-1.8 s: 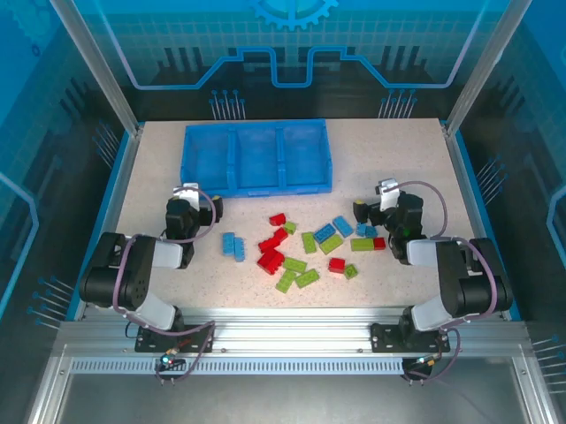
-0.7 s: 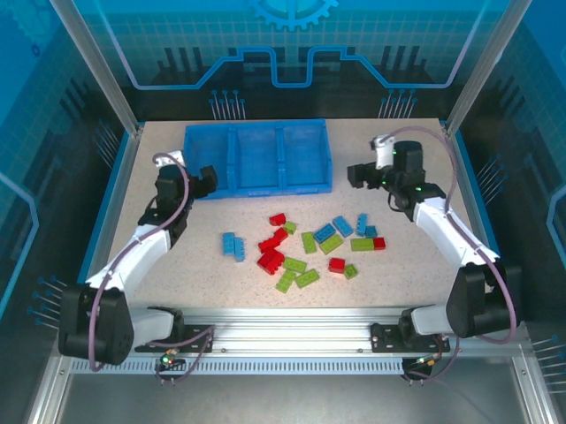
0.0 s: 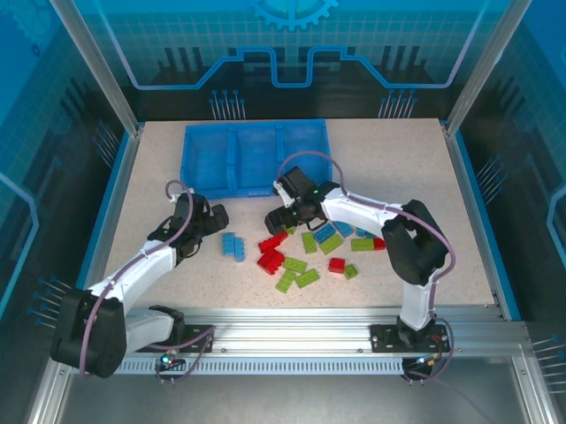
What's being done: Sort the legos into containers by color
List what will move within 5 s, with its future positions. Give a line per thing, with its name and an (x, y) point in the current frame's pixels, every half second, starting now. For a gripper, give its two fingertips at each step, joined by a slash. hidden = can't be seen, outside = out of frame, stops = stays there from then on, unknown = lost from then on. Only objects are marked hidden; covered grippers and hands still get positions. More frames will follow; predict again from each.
blue three-compartment bin: (256, 159) (256, 159) (256, 159) (256, 159) (256, 159) (256, 159) (261, 160) (271, 167) (280, 174) (280, 173) (276, 172)
small red brick: hidden (278, 219) hidden hidden hidden hidden hidden hidden (330, 189) stops
robot's left gripper: (190, 224)/(219, 213) (190, 227)/(218, 215) (190, 226)/(218, 215) (190, 227)/(218, 216) (190, 228)/(218, 216) (203, 233)/(231, 224) (214, 236)/(239, 229) (219, 237)/(237, 232) (220, 240)/(235, 236) stops
robot's right gripper: (273, 225)/(297, 214) (266, 221)/(290, 212) (267, 224)/(288, 215) (270, 221)/(283, 216) (267, 191)/(280, 187) (299, 159)/(312, 157) (303, 173)/(316, 171) (319, 188)/(338, 185) (320, 191)/(344, 188) (320, 184)/(345, 181) (316, 189)/(340, 186)

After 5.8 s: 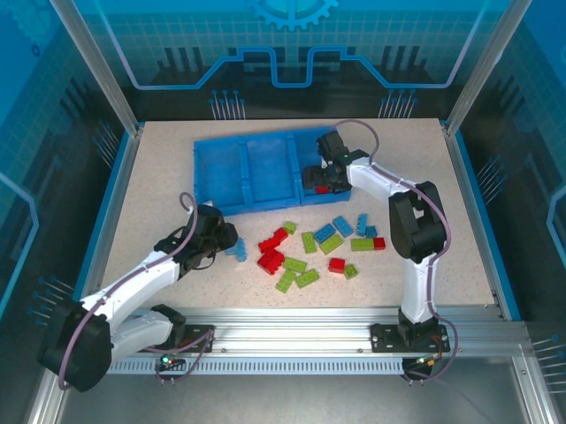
long blue brick: hidden hidden (225, 192) (225, 192) hidden hidden hidden hidden (216, 199) (213, 200) (222, 192)
long blue brick: (362, 224) (362, 224) (362, 224) (362, 224) (362, 224) (362, 224) (327, 205) (284, 181) (250, 171) (228, 183) (227, 164)
robot's left gripper: (224, 235)/(231, 232) (213, 192)/(222, 188) (219, 183)/(229, 180) (217, 183)/(230, 178) (220, 184)/(246, 177) (208, 209)/(237, 201) (205, 221)/(234, 213) (208, 240)/(235, 229) (203, 253)/(230, 240) (203, 254)/(230, 240) (214, 248)/(240, 238)
robot's right gripper: (308, 182)/(334, 182) (303, 174)/(330, 175) (300, 176)/(327, 177) (313, 185)/(342, 184) (348, 214)/(371, 215) (354, 222)/(369, 222) (358, 217)/(365, 217) (306, 174)/(313, 174) (233, 164)/(240, 163) (223, 169)/(237, 168) (231, 174)/(251, 173)

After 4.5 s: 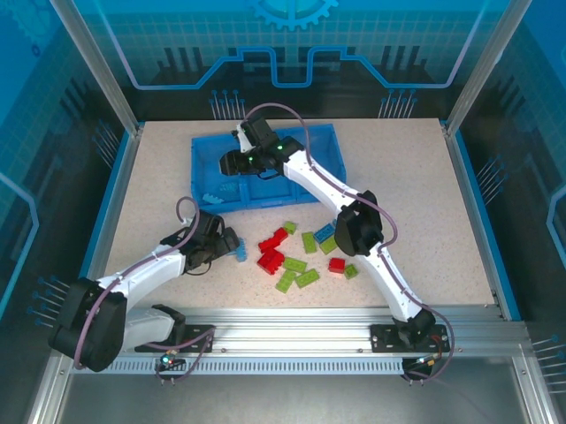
long blue brick: (213, 200) (222, 192) (222, 192) (222, 192) (222, 192) (222, 192) (222, 192) (222, 192) (222, 192) hidden (222, 192)
long blue brick: (228, 183) (227, 164) stops
long blue brick: (241, 249) (241, 249) (241, 249) hidden hidden hidden hidden hidden (233, 182) stops
robot's left gripper: (203, 254)/(230, 240) (214, 249)/(240, 238) (227, 251)/(248, 244) (232, 254)/(248, 248) (240, 252)/(247, 250) (234, 216)/(242, 214) (211, 179)/(218, 177) (213, 179)/(228, 173) (202, 185)/(230, 174) (197, 202)/(224, 190) (194, 231)/(221, 218)
robot's right gripper: (223, 169)/(236, 168) (231, 174)/(251, 173) (282, 168)/(303, 169) (324, 170)/(345, 174) (338, 173)/(360, 179) (353, 193)/(376, 198) (354, 203)/(377, 209) (355, 216)/(378, 220) (361, 228)/(379, 230) (366, 228)/(375, 229) (296, 177)/(304, 176)

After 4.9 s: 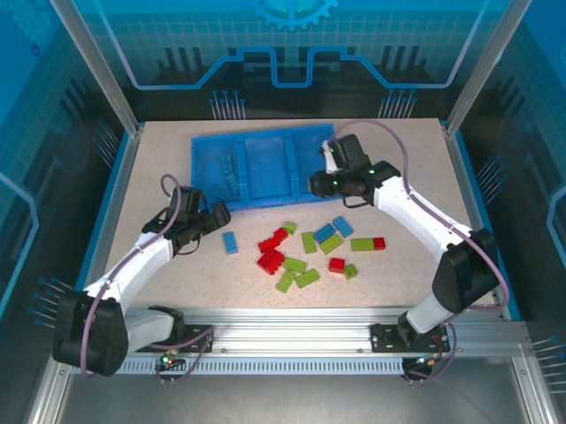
long blue brick: (230, 243) (230, 243) (230, 243) hidden hidden hidden hidden hidden (231, 193) stops
robot's left gripper: (195, 227)/(222, 214) (195, 244)/(221, 229) (205, 250)/(232, 236) (211, 256)/(235, 245) (220, 249)/(237, 242) (226, 241)/(234, 238) (221, 191)/(230, 188) (219, 186)/(228, 182) (217, 185)/(232, 178) (216, 182)/(232, 175) (217, 188)/(232, 181)
robot's right gripper: (315, 185)/(323, 184) (237, 173)/(244, 172) (220, 177)/(230, 177) (215, 177)/(235, 176) (249, 180)/(272, 177) (329, 196)/(355, 198) (372, 235)/(395, 241) (372, 239)/(389, 243) (373, 238)/(386, 241) (371, 237)/(385, 241) (372, 231)/(389, 237)

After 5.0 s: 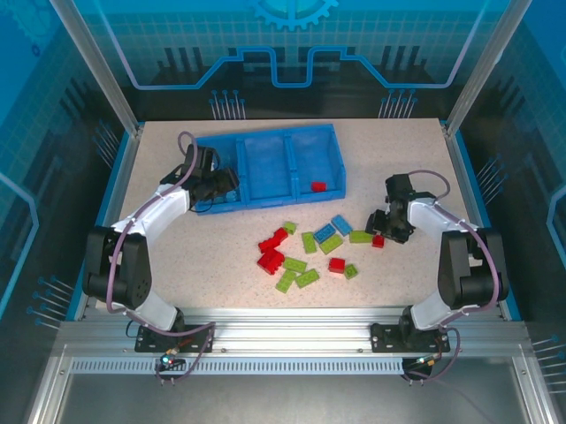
small red brick: (378, 241) (378, 241) (378, 242) (377, 242) (379, 243) (380, 241) (356, 207) (327, 173) (313, 179) (306, 187) (304, 188)
robot's left gripper: (217, 188)/(232, 181) (218, 189)/(234, 181) (220, 189)/(236, 182) (220, 189)/(236, 182) (220, 191)/(236, 184) (221, 191)/(237, 184) (223, 197)/(239, 191) (239, 231)/(257, 226) (252, 245)/(273, 242) (253, 264)/(283, 256) (254, 274)/(279, 253)
robot's right gripper: (372, 231)/(389, 237) (375, 235)/(391, 242) (374, 234)/(390, 240) (371, 239)/(387, 244) (373, 241)/(387, 245) (376, 240)/(385, 242) (359, 204)/(367, 206) (323, 174)/(330, 175) (309, 169)/(321, 171) (302, 172)/(322, 174) (311, 179)/(330, 182)

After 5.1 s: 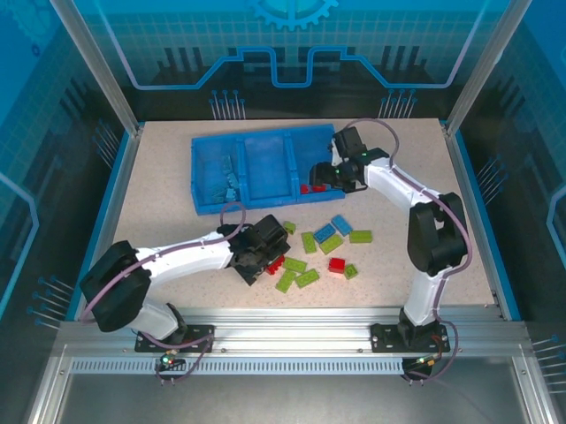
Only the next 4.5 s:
small red brick: (318, 186) (318, 186) (318, 186) (318, 186) (318, 186) (318, 186) (314, 185) (307, 182) stops
long red brick: (274, 263) (274, 263) (274, 263) hidden hidden hidden hidden (318, 165) stops
robot's left gripper: (257, 273)/(281, 251) (264, 275)/(285, 253) (269, 274)/(286, 257) (271, 266)/(287, 251) (279, 227)/(298, 213) (302, 174)/(321, 164) (307, 168)/(327, 158) (304, 167)/(329, 153) (299, 161)/(323, 146) (275, 172)/(299, 156)
robot's right gripper: (314, 181)/(333, 184) (328, 185)/(347, 190) (336, 186)/(355, 191) (338, 187)/(357, 192) (344, 195)/(363, 200) (342, 211)/(360, 213) (339, 225)/(355, 224) (339, 228)/(355, 225) (339, 230)/(351, 226) (341, 224)/(348, 222)

